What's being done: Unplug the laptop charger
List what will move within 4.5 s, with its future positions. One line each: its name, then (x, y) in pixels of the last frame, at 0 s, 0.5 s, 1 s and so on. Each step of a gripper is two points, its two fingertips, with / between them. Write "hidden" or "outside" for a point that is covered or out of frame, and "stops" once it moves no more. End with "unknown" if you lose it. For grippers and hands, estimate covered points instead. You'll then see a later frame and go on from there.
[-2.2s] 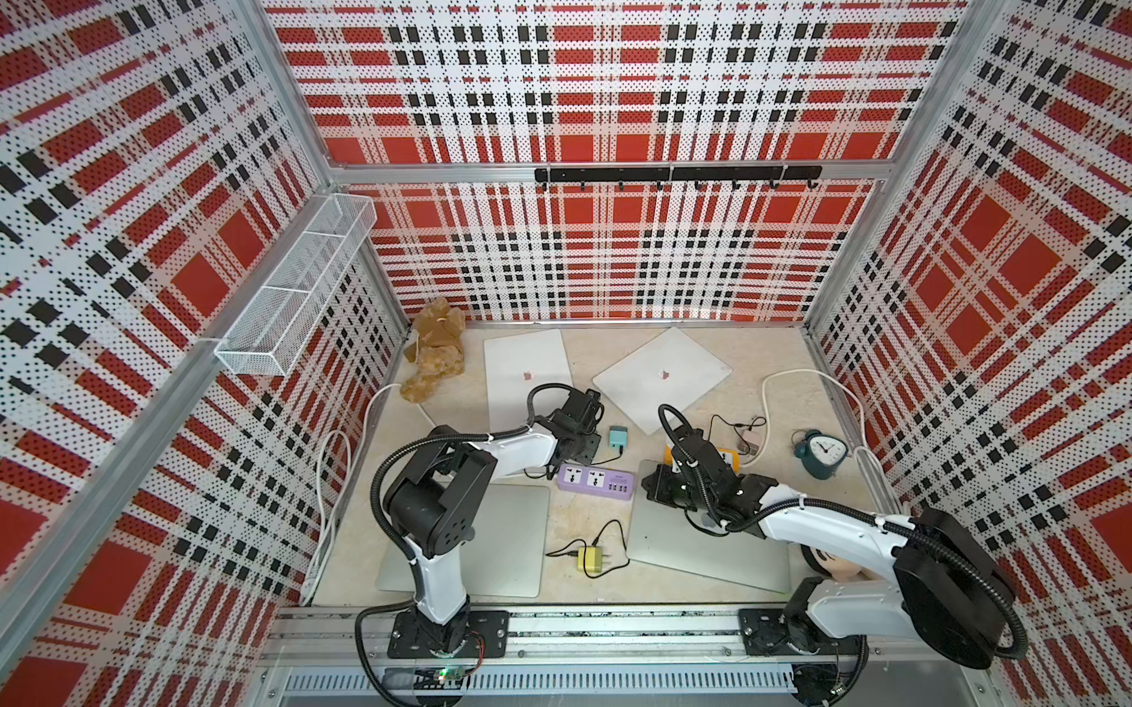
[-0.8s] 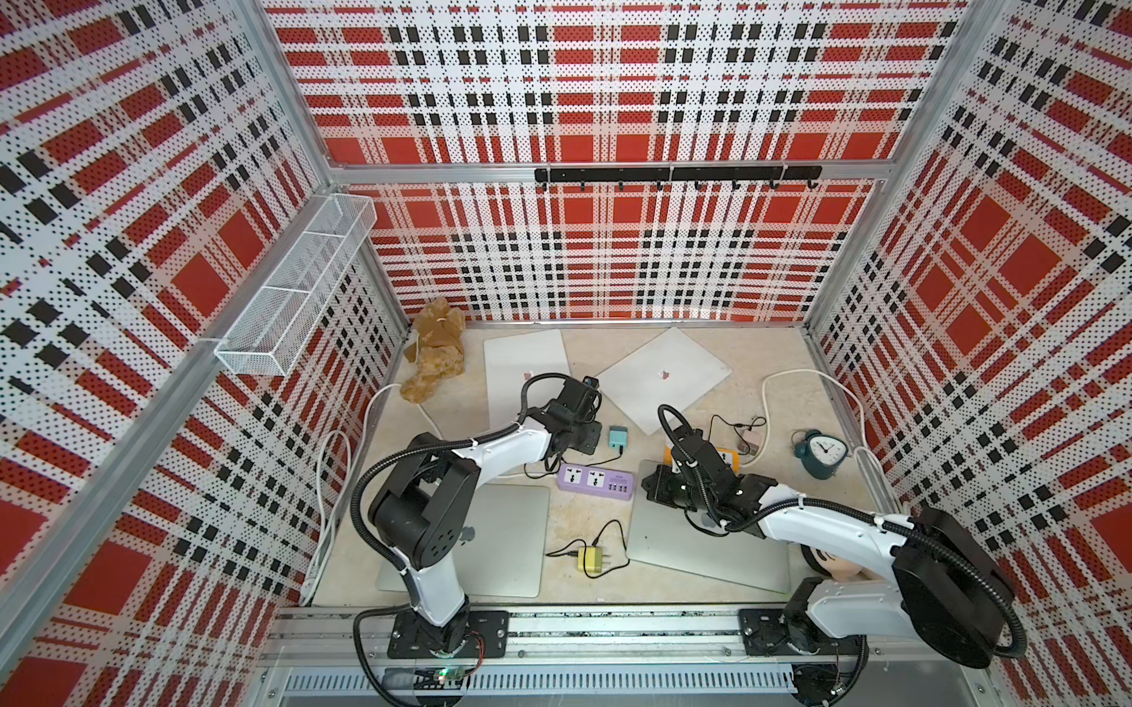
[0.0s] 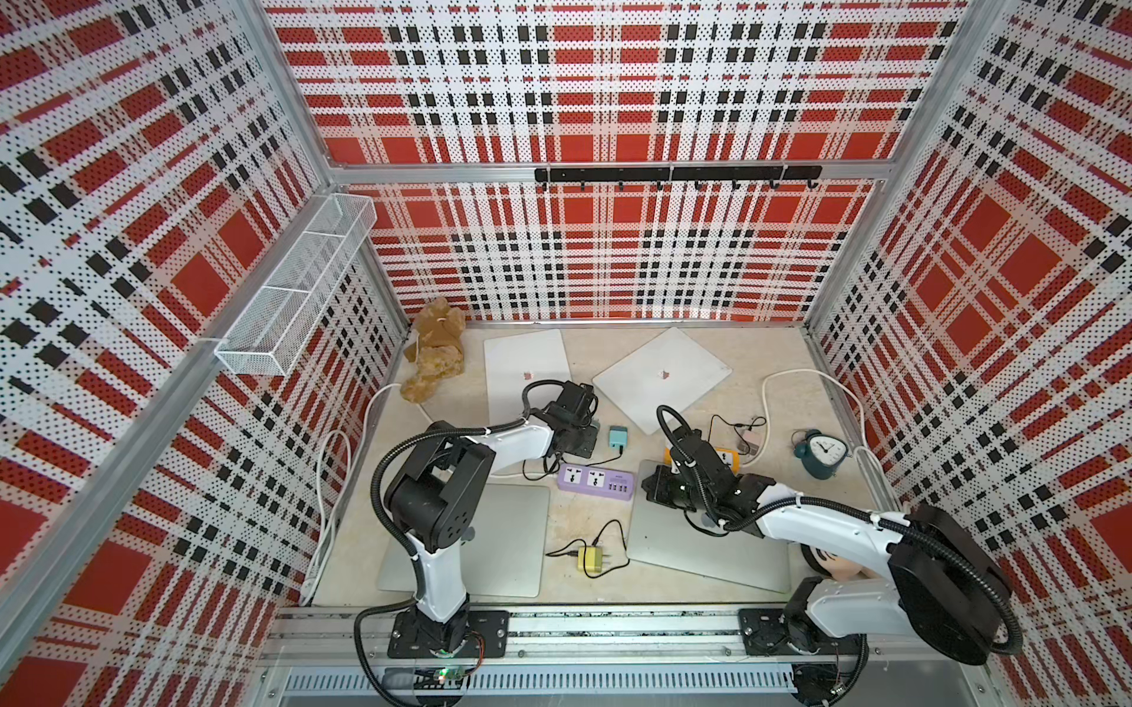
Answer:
robot's left gripper: (580, 439)/(583, 440) (583, 439)/(587, 440) (576, 416)/(585, 418) (482, 385)/(524, 380) (433, 423)/(480, 414) (427, 434)/(474, 424) (420, 435)/(465, 422) (439, 436)/(483, 431) (432, 411)/(476, 402) unknown
robot's right gripper: (644, 484)/(645, 484) (646, 482)/(647, 483) (649, 482)/(650, 482) (661, 449)/(697, 459) (694, 439)/(740, 443) (745, 429)/(796, 436) (758, 419)/(809, 431) (754, 423)/(803, 431) (753, 400)/(799, 406) unknown

